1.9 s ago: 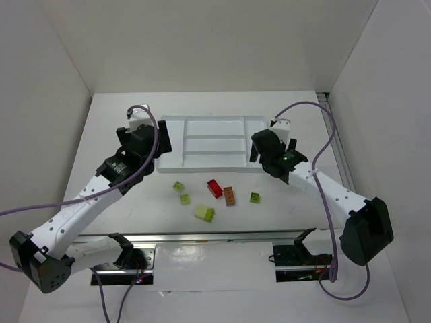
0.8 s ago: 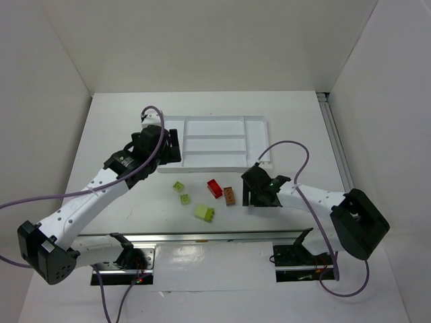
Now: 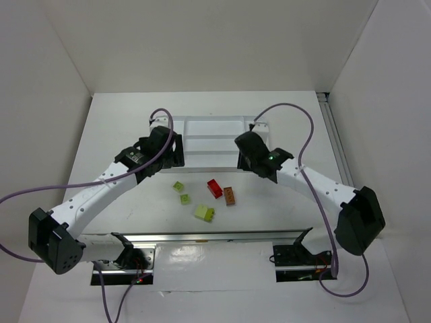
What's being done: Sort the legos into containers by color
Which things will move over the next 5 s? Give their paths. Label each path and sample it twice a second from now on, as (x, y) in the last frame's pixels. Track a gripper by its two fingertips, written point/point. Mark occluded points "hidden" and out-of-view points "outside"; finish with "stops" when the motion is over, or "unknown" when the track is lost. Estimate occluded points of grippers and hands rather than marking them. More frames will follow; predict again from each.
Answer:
small pale green brick: (178, 186) (178, 186) (178, 186) hidden hidden hidden hidden hidden hidden (172, 142) hidden
robot's left gripper: (158, 159)/(180, 157) (159, 169)/(180, 167) (164, 183)/(183, 178) (169, 187)/(186, 181) (174, 191)/(186, 184) (175, 182)/(181, 178) (172, 141)/(179, 138) (168, 151)/(186, 145) (170, 196)/(190, 192) (178, 199)/(187, 197) (166, 148)/(173, 145)
robot's right gripper: (242, 161)/(251, 162) (233, 129)/(241, 129) (221, 124)/(240, 124) (235, 138)/(256, 140) (234, 147)/(255, 149) (233, 151)/(254, 152) (241, 156)/(263, 158) (246, 157)/(269, 160) (247, 162)/(271, 164) stops

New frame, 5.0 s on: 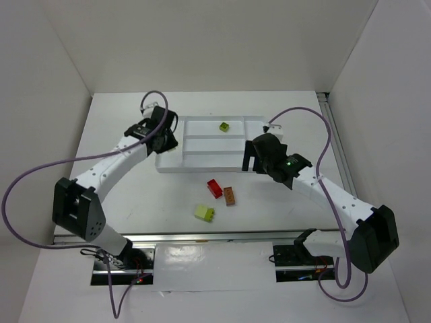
orange flat brick: (230, 196) (230, 196) (230, 196) (230, 196) (229, 194) (229, 176) (228, 169) (225, 178) stops
purple flat brick: hidden hidden hidden hidden hidden hidden (225, 171) (222, 180) stops
orange flat brick: hidden hidden hidden hidden hidden hidden (222, 172) (219, 182) stops
robot's left gripper: (166, 147)/(173, 145) (165, 140)/(182, 133) (164, 134)/(184, 127) (162, 145)/(182, 140) (164, 146)/(184, 140) (176, 146)/(193, 144) (207, 153)/(209, 163) (216, 168)/(211, 185) (220, 173)/(216, 185) (220, 172)/(218, 179) (218, 166)/(215, 175)
robot's right gripper: (246, 163)/(269, 165) (230, 176)/(253, 174) (214, 197)/(234, 190) (223, 192)/(240, 188) (224, 196)/(235, 193) (223, 170)/(231, 168) (222, 174)/(227, 170) (218, 179)/(222, 174) stops

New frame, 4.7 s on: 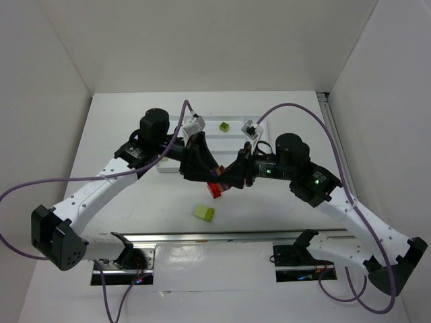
orange flat brick: (224, 177) (225, 177) (225, 177) (225, 177) (225, 177) (224, 176) (225, 175) (233, 170) (244, 158) hidden (259, 139)
purple flat brick: (222, 179) (222, 179) (222, 179) (222, 179) (222, 179) (222, 178) (222, 177) (224, 175) (222, 170) (216, 162) (211, 162)
orange flat brick: (218, 181) (219, 181) (218, 181) (219, 181) (219, 181) (218, 180) (218, 180) (220, 178) (218, 173) (214, 166) (209, 166)
robot's left gripper: (221, 170)/(217, 180) (216, 163)/(213, 173) (217, 164)/(213, 175) (217, 166)/(214, 173) (217, 168)/(214, 174) (218, 169)/(215, 176) (217, 170)/(215, 175) (218, 168)/(216, 172) (216, 164)/(215, 168) (206, 159)/(209, 160) (202, 160)/(206, 160)
robot's right gripper: (216, 178)/(220, 173) (217, 178)/(221, 173) (217, 178)/(221, 173) (217, 178)/(221, 173) (216, 178)/(221, 173) (215, 177)/(220, 172) (216, 176)/(221, 172) (225, 171)/(231, 166) (237, 151)/(245, 149) (259, 139)/(268, 141) (251, 132)/(267, 135)

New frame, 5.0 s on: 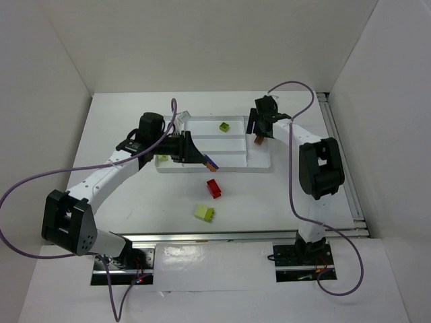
purple flat brick: (211, 162) (210, 166) (212, 170) (212, 172) (212, 170) (213, 167) (223, 151) hidden hidden (227, 143) (227, 143)
orange flat brick: (209, 166) (208, 170) (209, 173) (209, 175) (208, 174) (210, 172) (211, 172) (190, 154) (187, 154) (195, 153) (241, 141)
robot's left gripper: (202, 160)/(206, 160) (202, 163)/(205, 165) (205, 166)/(206, 170) (206, 167)/(206, 171) (206, 167)/(206, 170) (206, 164)/(207, 168) (206, 164)/(208, 167) (181, 149)/(187, 149) (178, 150)/(184, 149) (185, 149)/(192, 149) (235, 135)/(241, 136)
robot's right gripper: (251, 132)/(268, 135) (240, 134)/(259, 132) (216, 179)/(226, 166) (211, 181)/(217, 172) (210, 178)/(213, 173) (211, 174)/(215, 169) (220, 160)/(226, 156) (230, 148)/(238, 148) (223, 143)/(232, 143) (226, 138)/(244, 137) (290, 130)/(311, 143)

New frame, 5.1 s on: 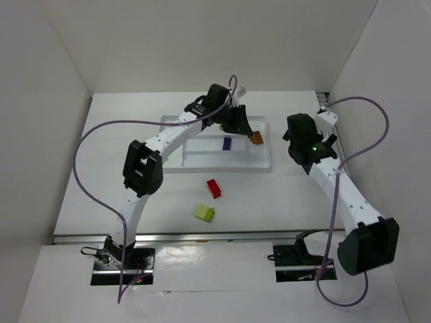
red brick: (214, 188) (214, 188) (214, 188) (214, 188) (214, 188) (217, 186) (231, 147) (226, 163) (225, 164) (225, 164) (232, 150)
red rounded brick: (214, 190) (214, 190) (214, 190) (214, 190) (214, 190) (216, 187) (224, 149) (218, 166) (217, 168) (216, 169) (204, 166)
robot's left gripper: (245, 134)/(251, 134) (247, 136)/(261, 135) (214, 120)/(232, 120) (163, 150)/(180, 147) (157, 147)/(174, 144) (158, 147)/(175, 143) (187, 155)/(198, 160) (205, 159)/(204, 170) (218, 162)/(215, 173) (218, 164)/(217, 169) (202, 161)/(203, 164)
robot's right gripper: (297, 134)/(318, 148) (312, 132)/(333, 149) (260, 148)/(282, 153) (203, 192)/(224, 183) (209, 188)/(226, 181) (212, 187)/(219, 183) (227, 147)/(233, 145) (221, 163)/(225, 159) (220, 165)/(222, 160) (218, 167)/(221, 163) (230, 148)/(236, 145)

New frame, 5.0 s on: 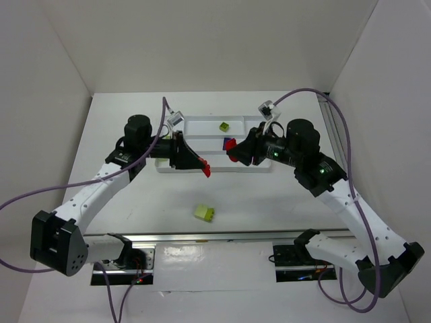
red brick: (232, 150) hidden hidden (222, 160) stops
red rounded brick: (205, 167) (192, 158) (197, 160) (201, 154) (203, 159) stops
large two-tone green brick stack: (204, 213) (204, 213) (204, 213) (204, 213) (204, 213) (204, 213) (204, 213) hidden (211, 206) stops
robot's left gripper: (204, 162)/(205, 165) (186, 155)/(192, 154) (192, 160)/(198, 158) (195, 152)/(201, 150) (198, 153)/(207, 151) (189, 150)/(207, 147) (150, 130)/(169, 123) (155, 137)/(173, 132) (158, 138)/(176, 134) (163, 148)/(180, 144) (160, 159)/(178, 154)
robot's right gripper: (228, 150)/(233, 147) (234, 162)/(242, 161) (224, 156)/(231, 155) (219, 156)/(236, 154) (233, 137)/(254, 138) (235, 154)/(256, 154) (204, 218)/(223, 204) (198, 223)/(214, 207) (208, 216)/(225, 201) (211, 206)/(231, 195) (204, 207)/(224, 200)

